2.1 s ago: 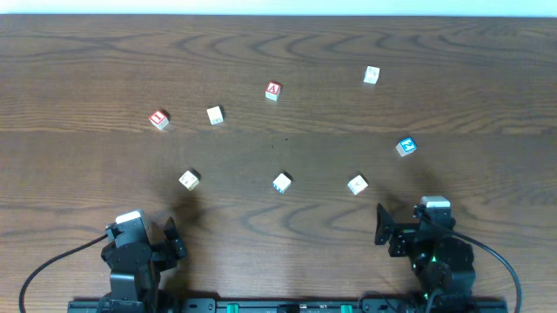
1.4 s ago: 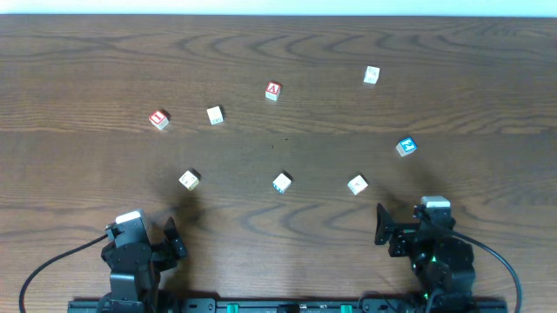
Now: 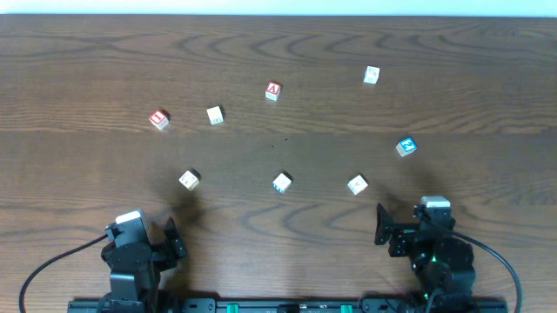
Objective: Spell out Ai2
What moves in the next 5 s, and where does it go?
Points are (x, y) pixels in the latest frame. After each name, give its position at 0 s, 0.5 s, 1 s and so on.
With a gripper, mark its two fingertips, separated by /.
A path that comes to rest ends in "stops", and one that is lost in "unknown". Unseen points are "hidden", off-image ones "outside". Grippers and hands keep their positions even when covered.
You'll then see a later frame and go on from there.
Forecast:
robot's left gripper: (127, 235)/(169, 222) (127, 234)/(169, 222) (126, 232)/(169, 219) (132, 196)/(171, 180) (116, 149)/(154, 128) (116, 115)/(149, 92) (133, 100)/(162, 76) (143, 108)/(170, 84) (147, 117)/(174, 92) (138, 131)/(162, 102) (151, 137)/(175, 108)

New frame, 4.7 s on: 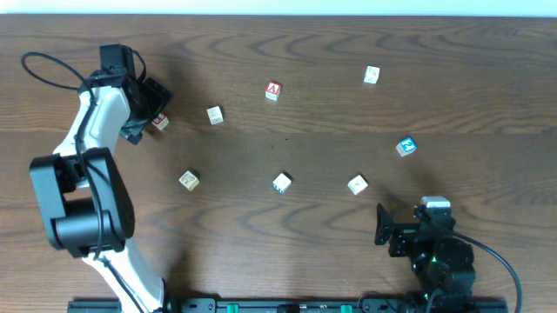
robot's left gripper: (142, 132)/(165, 103) (152, 134)/(173, 109) (154, 130)/(169, 111) (155, 128)/(168, 113) (153, 128)/(165, 114) (153, 127)/(162, 116) (154, 126)/(161, 118) (151, 105)/(160, 99) (251, 78)/(262, 78) (280, 96)/(290, 98) (287, 121)/(297, 122)

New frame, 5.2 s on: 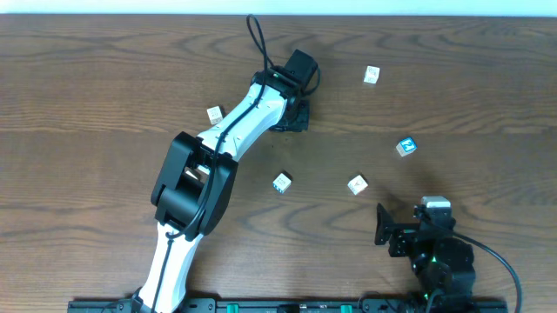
robot's left gripper: (283, 124)/(293, 125) (291, 135)/(301, 137) (285, 138)/(295, 139) (284, 137)/(294, 137) (284, 138)/(294, 138) (280, 141)/(295, 142) (280, 138)/(298, 139) (277, 86)/(306, 88) (256, 55)/(289, 61) (259, 79)/(289, 88) (261, 84)/(289, 93)

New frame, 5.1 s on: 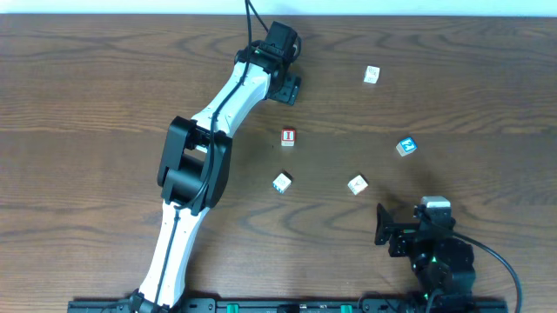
robot's left gripper: (261, 85)/(288, 94) (264, 87)/(285, 94) (266, 88)/(283, 94) (268, 89)/(280, 94) (267, 89)/(276, 92) (264, 90)/(273, 93) (253, 80)/(264, 83) (254, 122)/(264, 124) (265, 137)/(275, 138) (267, 134)/(277, 134) (266, 134)/(279, 134)

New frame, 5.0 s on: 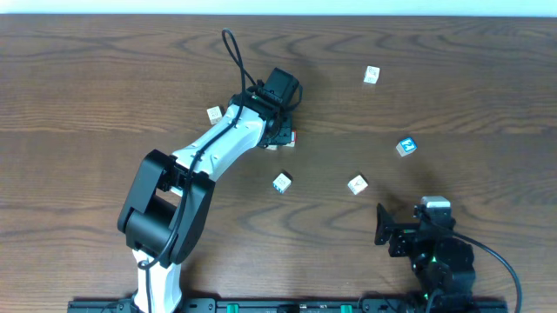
robot's left gripper: (266, 134)/(279, 134) (270, 135)/(272, 135) (265, 147)/(265, 147) (266, 156)/(266, 156) (269, 154)/(270, 154) (269, 154)/(270, 154) (256, 134)/(257, 134) (257, 146)/(258, 146) (270, 154)/(271, 154) stops

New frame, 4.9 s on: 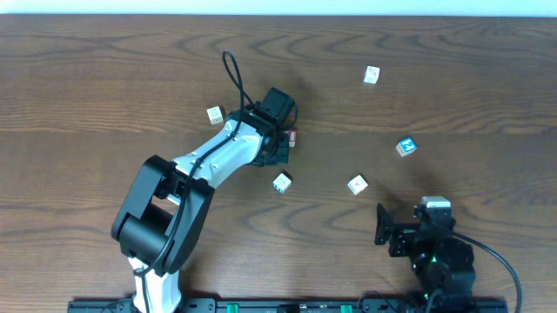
robot's left gripper: (271, 155)/(272, 155) (274, 152)/(275, 152) (272, 151)/(273, 151) (272, 148)/(273, 148) (260, 152)/(261, 152) (253, 131)/(254, 131) (261, 133)/(262, 133) (264, 134)/(264, 134) stops

